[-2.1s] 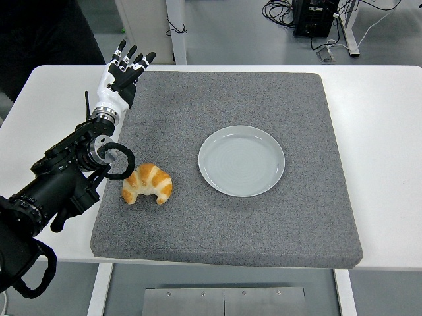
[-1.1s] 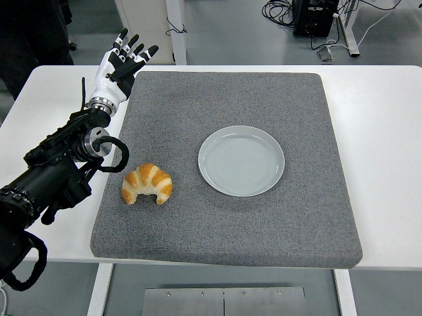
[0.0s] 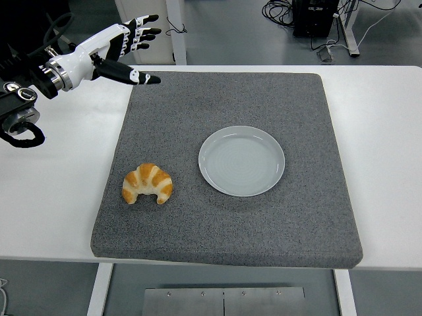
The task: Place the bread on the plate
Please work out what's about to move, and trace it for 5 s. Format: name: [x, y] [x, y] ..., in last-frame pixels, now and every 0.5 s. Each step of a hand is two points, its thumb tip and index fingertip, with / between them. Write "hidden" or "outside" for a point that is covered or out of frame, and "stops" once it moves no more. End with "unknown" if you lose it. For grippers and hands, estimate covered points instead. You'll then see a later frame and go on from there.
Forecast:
croissant: [147, 182] [147, 182] [147, 182] [147, 182] [147, 182] [147, 182] [147, 183] [148, 182] [148, 171] [140, 122] [141, 55]
black and white robot hand: [160, 80]/[158, 17] [150, 117]/[165, 52] [139, 146]/[164, 83] [131, 175]/[162, 115] [131, 189]/[162, 131] [138, 199]/[167, 141] [141, 198]/[167, 141] [144, 196]/[165, 149] [145, 182]/[163, 156] [137, 134]/[154, 108] [139, 69]/[158, 38]

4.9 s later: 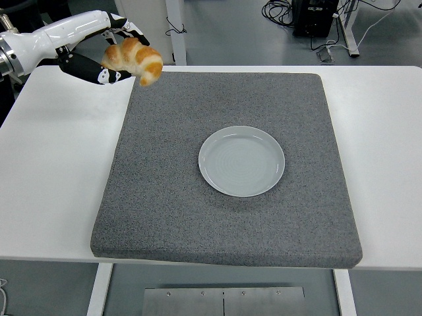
croissant: [133, 61] [171, 49] [229, 83] [245, 124] [245, 147] [240, 147] [241, 157] [241, 161] [241, 165] stops
black and white robot hand: [131, 74]/[148, 44] [168, 63]/[188, 32] [224, 95]/[247, 68] [239, 134]/[263, 112] [239, 155]/[262, 137] [235, 155]/[256, 136] [236, 165]/[258, 147] [236, 168]/[258, 151] [236, 173]/[258, 155] [235, 175]/[264, 141] [232, 178]/[266, 133]

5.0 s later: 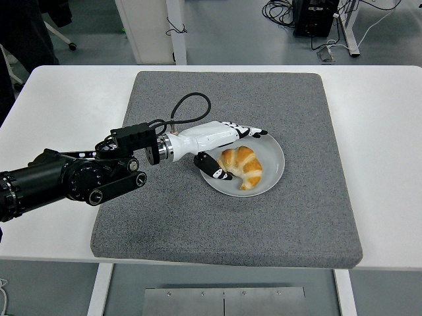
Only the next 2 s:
black and white robot hand: [231, 178]/[266, 132] [238, 151]/[260, 94] [222, 102]/[220, 42] [185, 83]/[160, 40] [157, 74]/[123, 49]

